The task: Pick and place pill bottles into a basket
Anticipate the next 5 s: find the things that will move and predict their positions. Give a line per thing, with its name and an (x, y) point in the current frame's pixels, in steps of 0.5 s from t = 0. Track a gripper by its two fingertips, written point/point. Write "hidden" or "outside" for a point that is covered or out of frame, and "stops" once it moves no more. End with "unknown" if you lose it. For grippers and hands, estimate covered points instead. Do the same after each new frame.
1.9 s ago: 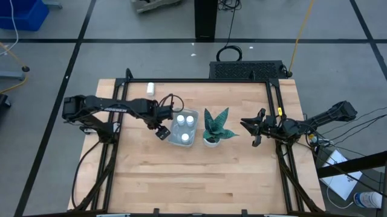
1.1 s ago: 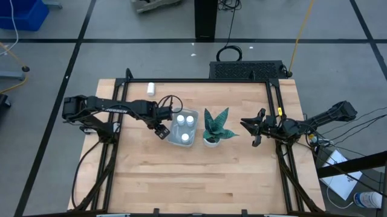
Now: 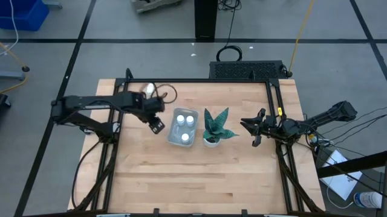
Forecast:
white pill bottle: hidden (171, 117) hidden hidden hidden hidden hidden (187, 128) stops
robot's left gripper: (154, 118)/(158, 123) (166, 112)/(170, 116) (175, 119)/(178, 125) (181, 121)/(184, 126) (185, 125)/(188, 129) (185, 123)/(189, 129) (182, 120)/(186, 126) (162, 88)/(171, 93) (145, 74)/(155, 75) (145, 86)/(155, 87) (147, 90)/(156, 90)

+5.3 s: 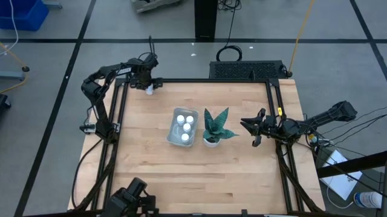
white pill bottle: (150, 89) (151, 87) (151, 87) (151, 86) (152, 83) (152, 93) (147, 106) (143, 115) (142, 117) (147, 121) (150, 123)
robot's left gripper: (145, 90)/(154, 89) (147, 88)/(154, 88) (149, 89)/(155, 89) (149, 91)/(154, 91) (153, 85)/(158, 86) (153, 92)/(158, 93) (148, 109)/(153, 111) (144, 114)/(148, 116) (143, 115)/(148, 117) (148, 118)/(154, 120) (152, 122)/(158, 125)

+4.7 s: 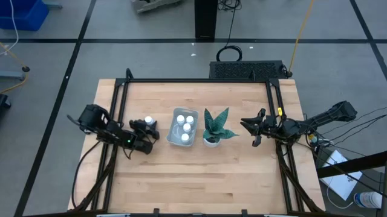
white pill bottle: (149, 122) (151, 124) (151, 125) (151, 125) (151, 125) (157, 128) (163, 134) stops
robot's left gripper: (150, 120)/(157, 122) (151, 123)/(157, 125) (151, 123)/(158, 126) (150, 122)/(159, 127) (150, 120)/(159, 125) (157, 122)/(163, 126) (140, 110)/(149, 120) (154, 127)/(162, 134) (156, 128)/(163, 137) (158, 128)/(164, 138) (160, 129)/(165, 139)

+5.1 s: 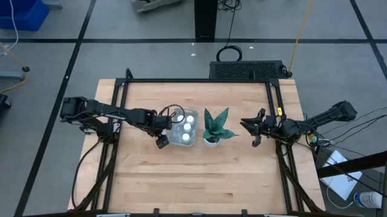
white pill bottle: (164, 134) (164, 134) (159, 132) (156, 113) (163, 97) (174, 94) (182, 95) (183, 96) (182, 95) (176, 86) (179, 92)
robot's left gripper: (160, 131)/(165, 139) (161, 132)/(164, 137) (154, 131)/(158, 136) (155, 110)/(157, 110) (161, 96)/(160, 95) (175, 93)/(173, 92) (182, 95)/(179, 94) (183, 96)/(180, 95) (182, 94)/(179, 94) (176, 85)/(173, 84) (175, 85)/(170, 84)
robot's right gripper: (240, 123)/(241, 120) (240, 123)/(241, 120) (240, 123)/(241, 120) (241, 122)/(241, 120) (263, 104)/(261, 102) (247, 104)/(245, 102) (214, 103)/(212, 99) (194, 102)/(194, 98) (189, 99)/(189, 96) (187, 96)/(188, 93) (179, 93)/(181, 89)

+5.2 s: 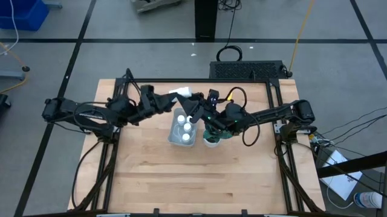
white pill bottle: (180, 94) (178, 93) (180, 92) (184, 95) (190, 103) (191, 112) (191, 110) (189, 111) stops
robot's left gripper: (180, 94)/(176, 93) (179, 93)/(175, 92) (179, 94)/(175, 93) (177, 95)/(172, 96) (181, 97)/(178, 98) (180, 103)/(180, 103) (180, 106)/(180, 106) (182, 108)/(182, 108) (182, 109)/(182, 109) stops
robot's right gripper: (179, 93)/(180, 89) (180, 91)/(181, 88) (180, 91)/(180, 88) (184, 92)/(185, 89) (189, 103)/(192, 99) (191, 111)/(194, 108) (190, 109)/(193, 106) (186, 110)/(189, 108) (186, 108)/(189, 105) stops

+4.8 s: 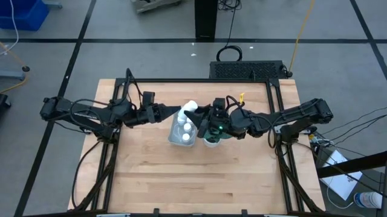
white pill bottle: (187, 110) (188, 106) (190, 107) (197, 130) (203, 154) (201, 161) (199, 163) (197, 163) (196, 162) (194, 160) (193, 159)
robot's left gripper: (181, 111)/(181, 111) (181, 112)/(181, 112) (182, 117)/(182, 117) (170, 117)/(170, 117) (184, 135)/(182, 138) (196, 148)/(194, 153) (198, 151)/(197, 158) (197, 152)/(196, 159) (197, 153)/(196, 160) (197, 155)/(196, 159) (191, 149)/(190, 153)
robot's right gripper: (186, 105)/(190, 102) (187, 104)/(190, 101) (186, 103)/(190, 100) (194, 128)/(198, 123) (201, 157)/(202, 151) (198, 164)/(199, 159) (195, 163)/(196, 159) stops

